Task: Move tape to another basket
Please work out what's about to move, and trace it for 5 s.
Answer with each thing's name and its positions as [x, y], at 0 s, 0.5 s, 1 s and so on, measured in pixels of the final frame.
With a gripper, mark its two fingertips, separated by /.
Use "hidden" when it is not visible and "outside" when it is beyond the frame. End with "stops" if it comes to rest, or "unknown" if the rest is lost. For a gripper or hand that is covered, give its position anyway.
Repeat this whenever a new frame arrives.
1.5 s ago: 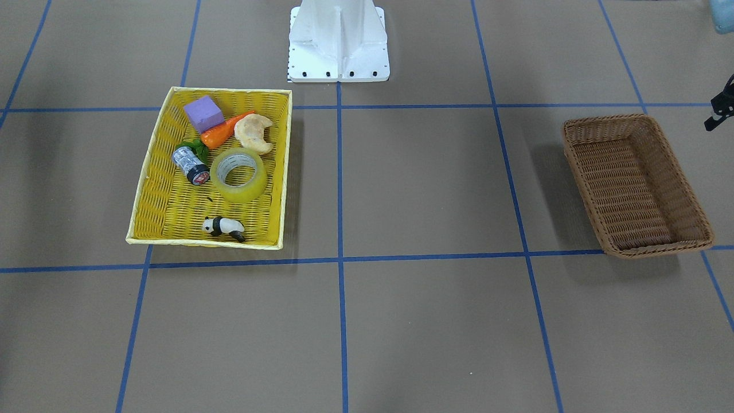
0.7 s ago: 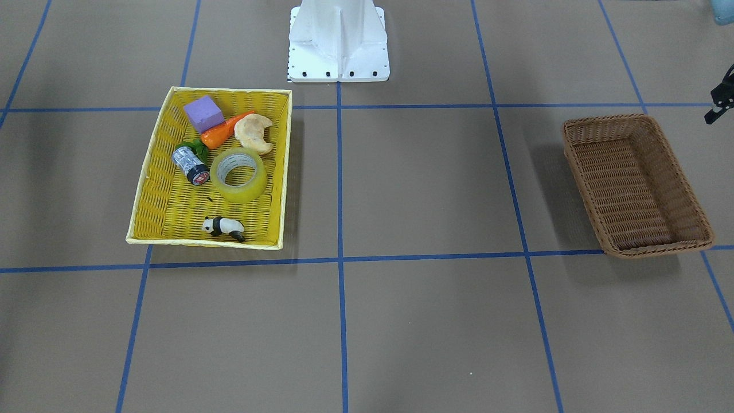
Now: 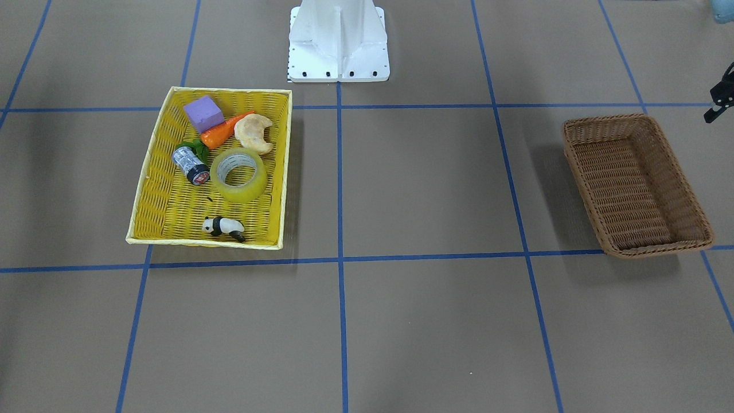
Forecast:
robot's right gripper: outside outside outside outside [82, 187]/[35, 215] [182, 170]/[142, 196] [227, 167]/[190, 192] [238, 169]/[205, 191] [234, 174]/[210, 191] [221, 183]/[213, 189] [220, 181]/[211, 186]

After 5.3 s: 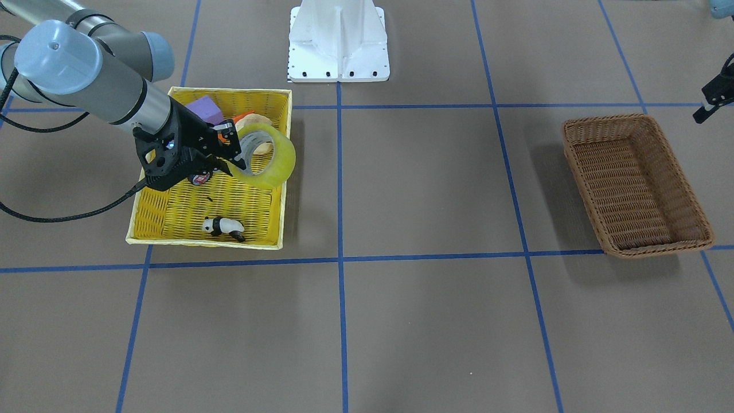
yellow translucent tape roll: [263, 156] [283, 142] [309, 128] [343, 114] [367, 97] [385, 84] [386, 81] [392, 77] [399, 73] stops
robot's left gripper: outside/[697, 121] [688, 129]/[652, 118] [629, 131]/[596, 121] [582, 125]/[549, 112] [536, 130]/[506, 112] [497, 132]/[475, 113] [473, 123]/[465, 103] [445, 95]/[447, 71] [416, 74]/[419, 47] [408, 67]/[411, 40] [403, 60]/[404, 44]
robot's right gripper: [240, 170]/[231, 175] [260, 150]/[252, 157] [282, 143]/[274, 149] [335, 120]/[329, 127] [361, 107]/[356, 114] [370, 98]/[366, 105] [372, 95]/[369, 102] [377, 91]/[374, 98] [388, 83]/[387, 90] stops

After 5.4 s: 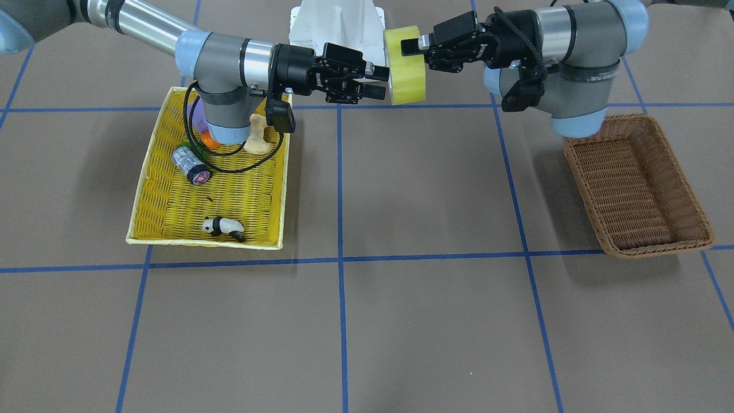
yellow translucent tape roll: [405, 65] [442, 79] [480, 94] [525, 111] [596, 141] [666, 171] [673, 170] [655, 172] [634, 174] [626, 179] [624, 183]
robot's left gripper: [402, 55]/[403, 48] [408, 52]/[409, 45] [465, 77]/[468, 70] [559, 118]/[561, 111] [615, 154]/[612, 149] [653, 169]/[647, 166] [656, 169]/[649, 168] [640, 163]/[631, 163] [609, 168]/[601, 169] [612, 179]/[603, 179] [622, 178]/[597, 179]
robot's right gripper: [390, 76]/[388, 92] [365, 72]/[365, 99] [335, 93]/[336, 123] [321, 126]/[310, 162] [282, 163]/[258, 195] [236, 183]/[200, 209] [178, 206]/[133, 228] [116, 216]/[65, 236] [89, 211]/[39, 228] [85, 208]/[36, 224] [90, 203]/[42, 220]

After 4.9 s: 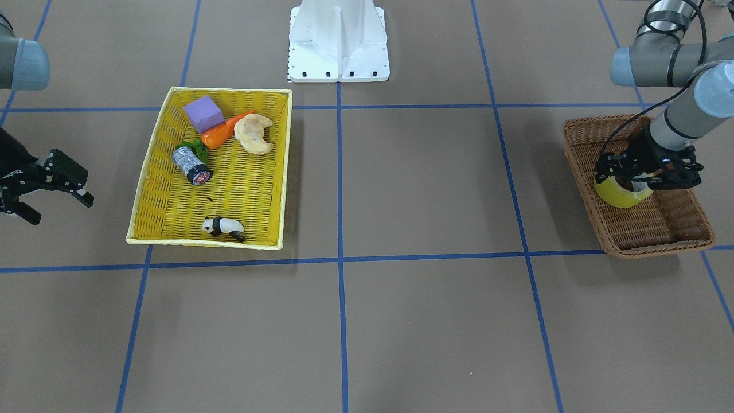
robot's left gripper: [619, 179]/[599, 180] [633, 172]/[603, 172] [667, 171]/[629, 165] [717, 174]/[673, 167] outside/[707, 160] outside/[724, 146] outside/[723, 140] outside outside outside outside
robot's right gripper: [89, 204]/[40, 221] [90, 202]/[42, 219] [52, 208]/[1, 222] outside outside outside outside outside outside outside outside

